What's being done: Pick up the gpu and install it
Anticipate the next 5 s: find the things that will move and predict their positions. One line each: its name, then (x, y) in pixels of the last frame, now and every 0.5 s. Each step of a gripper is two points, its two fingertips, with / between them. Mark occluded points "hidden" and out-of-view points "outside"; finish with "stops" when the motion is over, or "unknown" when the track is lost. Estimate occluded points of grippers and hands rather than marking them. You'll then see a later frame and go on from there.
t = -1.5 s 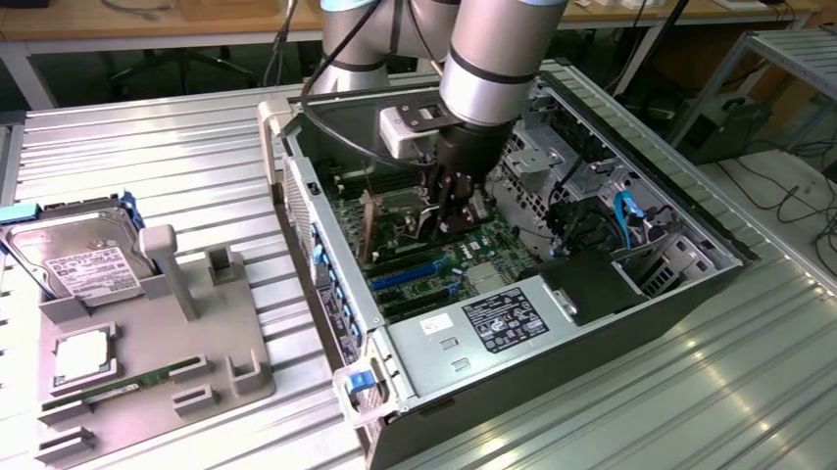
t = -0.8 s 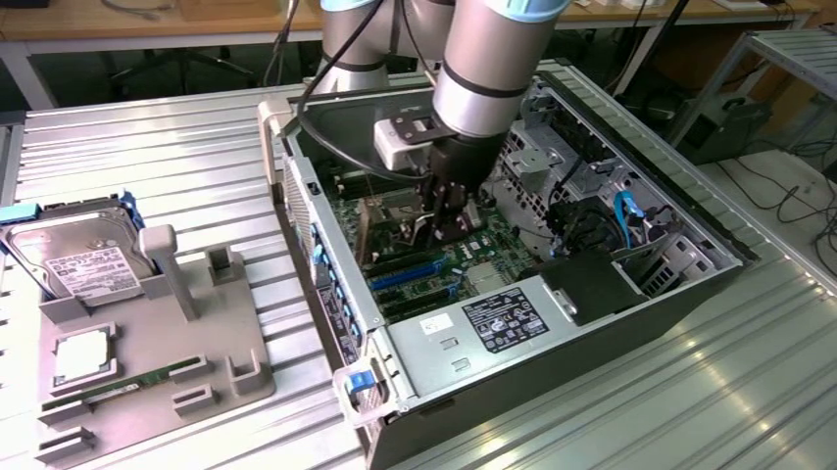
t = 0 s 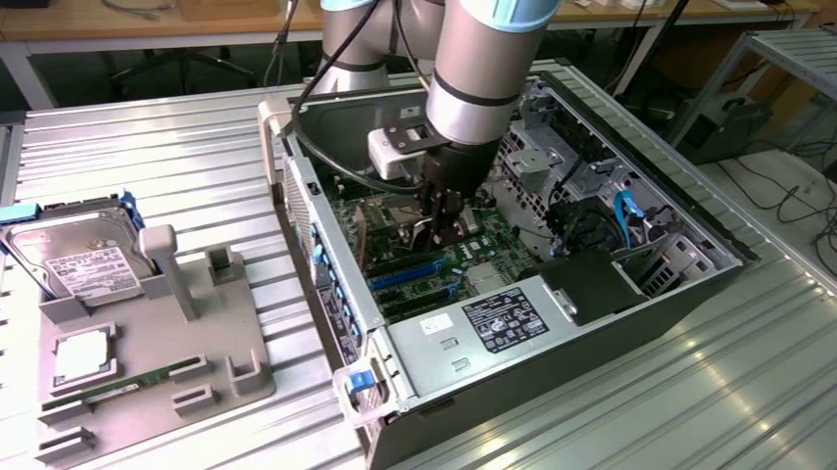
graphics card: (417, 232) (416, 235) (415, 238) (414, 241) (413, 244) (412, 246) (411, 248) (409, 249) (408, 251) stops
gripper: (427, 235)/(433, 246) (426, 238)/(432, 249) (426, 241)/(432, 252) (424, 243)/(430, 254) (424, 245)/(430, 257) (422, 247)/(428, 258) (421, 249)/(427, 261) (419, 250)/(426, 261) (417, 252)/(423, 263) (415, 255)/(421, 266) (413, 257)/(419, 269)

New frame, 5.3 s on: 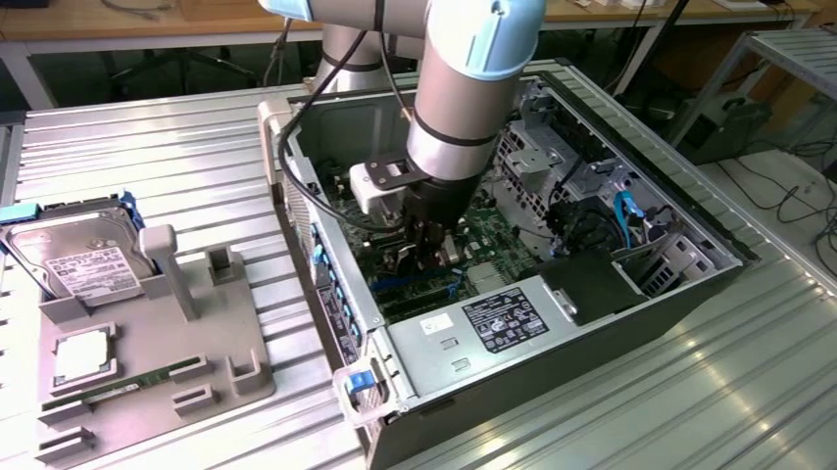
gripper: (412, 259)/(418, 271) (411, 260)/(417, 272) (411, 262)/(417, 273) (410, 264)/(416, 275) (410, 266)/(416, 277) (410, 267)/(415, 278) (410, 266)/(416, 277) (409, 255)/(420, 275) (413, 242)/(424, 262) (416, 230)/(428, 250) (418, 235)/(425, 246)

